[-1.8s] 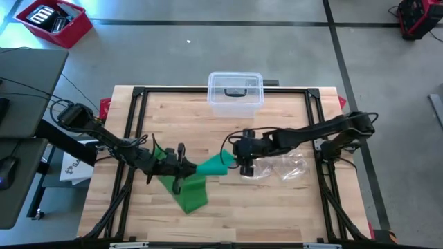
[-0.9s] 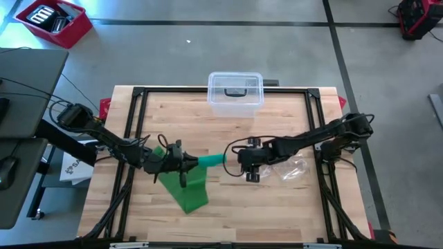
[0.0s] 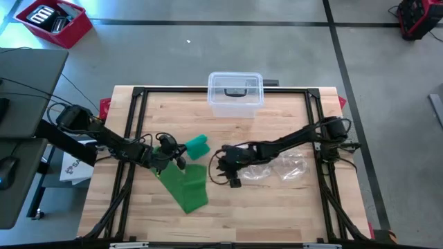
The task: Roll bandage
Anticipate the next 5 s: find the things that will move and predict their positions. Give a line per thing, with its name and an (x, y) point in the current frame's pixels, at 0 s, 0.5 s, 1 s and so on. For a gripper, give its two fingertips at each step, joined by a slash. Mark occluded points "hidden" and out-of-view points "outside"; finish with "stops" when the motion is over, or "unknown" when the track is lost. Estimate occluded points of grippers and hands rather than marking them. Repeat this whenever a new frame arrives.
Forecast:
teal bandage: (197, 147) (195, 147) (195, 147) (195, 148) (193, 149) (191, 149) (191, 149) (194, 144) (204, 152) (210, 158) (210, 159)
robot's left gripper: (189, 145)/(189, 145) (186, 145)/(186, 145) (187, 146)/(187, 146) (187, 149)/(187, 149) (186, 147)/(186, 147) (184, 146)/(184, 146) (184, 146)/(184, 146) (186, 145)/(186, 145) (194, 151)/(194, 151) (201, 157)/(201, 157) (201, 157)/(201, 157)
robot's right gripper: (218, 175)/(216, 169) (203, 161)/(202, 156) (208, 158)/(208, 158) (210, 169)/(210, 169) (197, 158)/(197, 157) (199, 156)/(198, 149) (200, 156)/(200, 156) (215, 170)/(215, 170) (248, 149)/(248, 149) (253, 162)/(253, 162) (242, 162)/(243, 161)

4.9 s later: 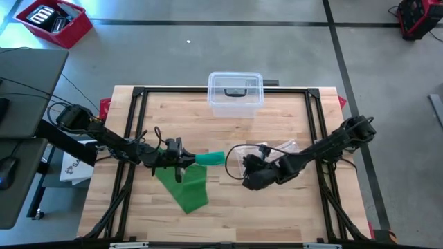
robot's left gripper: (201, 157)/(201, 157) (201, 158)/(201, 158) (201, 158)/(201, 158) (200, 161)/(200, 161) (200, 164)/(200, 164) (198, 173)/(198, 173) (200, 160)/(200, 160) (200, 148)/(200, 148) (187, 150)/(187, 150) (186, 139)/(186, 139) (191, 144)/(191, 144)
robot's right gripper: (243, 163)/(243, 162) (241, 168)/(243, 161) (236, 176)/(238, 167) (231, 165)/(233, 156) (217, 166)/(218, 158) (214, 150)/(214, 149) (213, 167)/(213, 167) (227, 192)/(227, 192) (235, 178)/(235, 178) (240, 184)/(240, 184) (230, 190)/(230, 190)

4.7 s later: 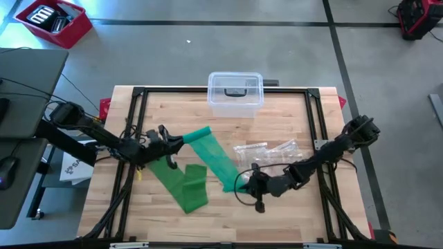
teal bandage: (215, 158) (215, 167) (215, 175) (215, 179) (214, 167) (216, 164) (217, 170) (215, 177) (212, 184) (209, 191) (211, 184)
robot's left gripper: (189, 136)/(189, 136) (193, 159)/(193, 159) (201, 178)/(201, 178) (199, 197)/(199, 197) (200, 158)/(200, 158) (204, 150)/(204, 150) (207, 166)/(207, 166) (205, 172)/(205, 173) (200, 192)/(200, 192) (199, 194)/(198, 195) (203, 184)/(203, 184)
robot's right gripper: (237, 192)/(237, 192) (232, 165)/(232, 165) (231, 123)/(231, 123) (232, 141)/(232, 141) (226, 176)/(226, 176) (218, 190)/(218, 190) (215, 165)/(215, 165) (220, 189)/(220, 189) (226, 153)/(226, 153) (216, 174)/(216, 174) (213, 177)/(213, 175)

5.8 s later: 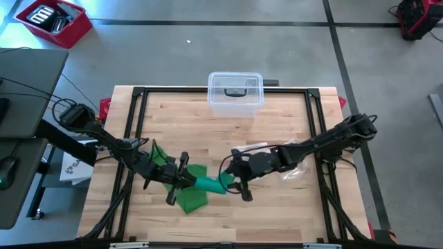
teal bandage: (213, 183) (213, 181) (211, 181) (213, 177) (212, 162) (199, 151) (196, 147) (211, 159) (215, 161) (208, 156) (201, 150)
robot's left gripper: (202, 184)/(202, 184) (202, 184)/(202, 184) (203, 184)/(203, 184) (205, 175)/(205, 175) (214, 167)/(214, 167) (193, 148)/(193, 148) (190, 144)/(190, 144) (207, 156)/(207, 156) (203, 152)/(203, 152) (199, 150)/(199, 151) (193, 148)/(193, 148)
robot's right gripper: (221, 186)/(219, 176) (219, 181)/(215, 169) (225, 169)/(225, 157) (237, 172)/(238, 160) (245, 192)/(244, 179) (232, 190)/(230, 178) (210, 170)/(210, 159) (234, 183)/(233, 171) (229, 190)/(227, 177) (220, 175)/(219, 165) (204, 171)/(204, 162)

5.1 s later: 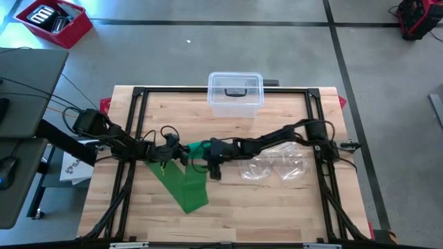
teal bandage: (200, 149) (201, 148) (202, 151) (206, 158) (206, 157) (206, 157) (208, 159) (209, 161) (212, 165) stops
robot's left gripper: (193, 148)/(193, 148) (193, 147)/(193, 147) (193, 148)/(193, 148) (196, 155)/(196, 155) (195, 155)/(195, 155) (196, 158)/(196, 158) (198, 156)/(198, 156) (204, 159)/(204, 159) (205, 169)/(205, 169) stops
robot's right gripper: (202, 167)/(202, 159) (203, 155)/(204, 148) (212, 161)/(212, 161) (227, 167)/(227, 167) (222, 167)/(222, 167) (219, 156)/(219, 156) (221, 180)/(221, 180) (210, 171)/(210, 171) (216, 156)/(216, 156) (213, 160)/(213, 160) (219, 165)/(219, 165)

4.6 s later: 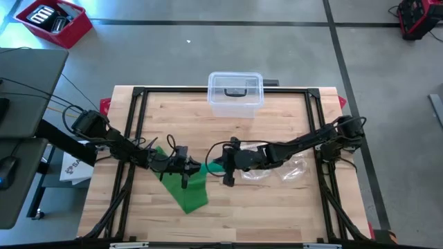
robot's left gripper: (206, 167)/(206, 167) (205, 171)/(205, 171) (204, 171)/(204, 171) (202, 169)/(202, 169) (202, 171)/(202, 171) (201, 171)/(201, 171) (201, 170)/(201, 170) (199, 166)/(199, 166) (198, 166)/(197, 167) (198, 163)/(197, 170) (198, 164)/(197, 172)
robot's right gripper: (213, 163)/(213, 163) (220, 162)/(220, 162) (220, 157)/(220, 157) (218, 160)/(218, 160) (216, 165)/(218, 160) (219, 170)/(221, 162) (224, 171)/(226, 163) (226, 172)/(226, 164) (212, 171)/(212, 163) stops

